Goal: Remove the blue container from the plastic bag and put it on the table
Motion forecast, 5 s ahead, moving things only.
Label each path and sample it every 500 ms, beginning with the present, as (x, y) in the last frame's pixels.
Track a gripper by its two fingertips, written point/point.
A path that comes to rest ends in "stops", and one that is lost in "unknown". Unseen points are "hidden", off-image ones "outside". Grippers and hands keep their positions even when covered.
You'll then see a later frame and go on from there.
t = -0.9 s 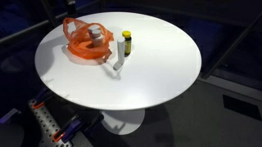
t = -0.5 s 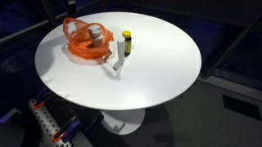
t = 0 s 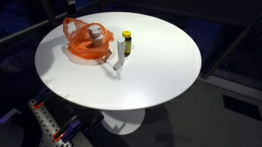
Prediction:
black robot gripper: outside outside outside outside outside (82, 13)/(98, 17) (83, 16)/(99, 21) (85, 22)/(101, 26) (85, 27)/(102, 31) (86, 30)/(98, 32) (91, 27)/(99, 29)

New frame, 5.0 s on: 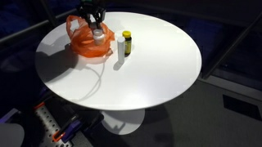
blue and white box container: (96, 33) (102, 17) (110, 9) (122, 12) (121, 20) (121, 29) (121, 35) stops
black robot gripper: (91, 27)/(99, 29) outside outside outside outside outside (114, 28)/(123, 31) (113, 26)/(125, 31) (112, 25)/(126, 31) outside outside

